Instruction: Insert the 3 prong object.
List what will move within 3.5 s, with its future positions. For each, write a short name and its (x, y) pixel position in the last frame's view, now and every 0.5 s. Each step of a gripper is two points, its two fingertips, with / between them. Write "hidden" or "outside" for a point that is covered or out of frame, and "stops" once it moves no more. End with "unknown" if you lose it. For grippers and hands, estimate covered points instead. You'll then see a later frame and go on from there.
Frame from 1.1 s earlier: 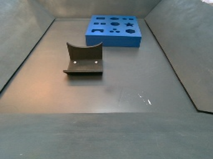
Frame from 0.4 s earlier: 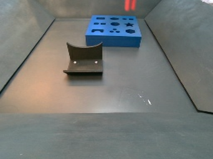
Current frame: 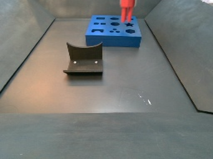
red three-prong peg: (127, 8) (121, 14) (120, 16) (115, 16) (114, 16) (116, 18) (116, 23) (116, 27)
robot gripper: (120, 5)/(135, 6) (115, 13)/(129, 14) (114, 15)/(128, 17) (109, 15)/(122, 16) (108, 15)/(121, 17) (109, 17)/(123, 19) (109, 23)/(123, 25) (110, 27)/(123, 29)

